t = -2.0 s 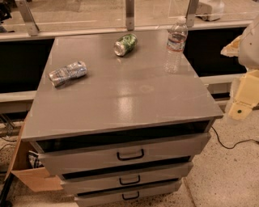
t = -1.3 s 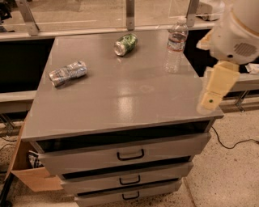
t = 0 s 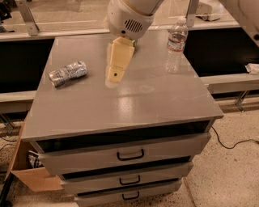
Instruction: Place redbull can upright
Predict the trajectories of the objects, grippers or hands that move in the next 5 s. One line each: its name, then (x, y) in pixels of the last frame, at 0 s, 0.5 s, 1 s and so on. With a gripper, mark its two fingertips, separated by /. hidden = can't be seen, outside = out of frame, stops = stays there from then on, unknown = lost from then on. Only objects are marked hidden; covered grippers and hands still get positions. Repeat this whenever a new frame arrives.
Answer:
silver Red Bull can: (68, 74) (68, 74) (68, 74) (68, 74) (68, 74) (68, 74) (68, 74) (68, 73) (68, 72) (69, 68) (73, 59)
robot gripper with yellow fingers: (111, 85)/(104, 25) (102, 82)/(100, 28) (92, 79)/(94, 31) (83, 76)/(86, 34) (74, 73)/(78, 37) (69, 79)/(73, 43) (65, 84)/(69, 49) (65, 87)/(68, 55) (64, 84)/(67, 62) (64, 79)/(66, 63) (66, 69)/(69, 54)

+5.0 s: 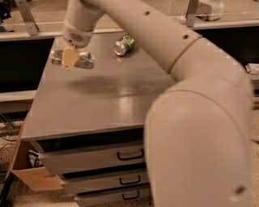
silver Red Bull can: (73, 59) (71, 64) (72, 71) (88, 60) (104, 55) (107, 58) (109, 61) (109, 65) (109, 68) (110, 71) (111, 73)
robot gripper with yellow fingers: (66, 69)/(69, 54) (61, 75)/(66, 57) (60, 81)/(66, 60) (76, 68)/(85, 49) (92, 60)/(104, 43) (95, 61)/(107, 47) (98, 63)/(110, 51) (98, 67)/(110, 55) (99, 70)/(111, 58) (99, 74)/(111, 61) (102, 83)/(119, 61)

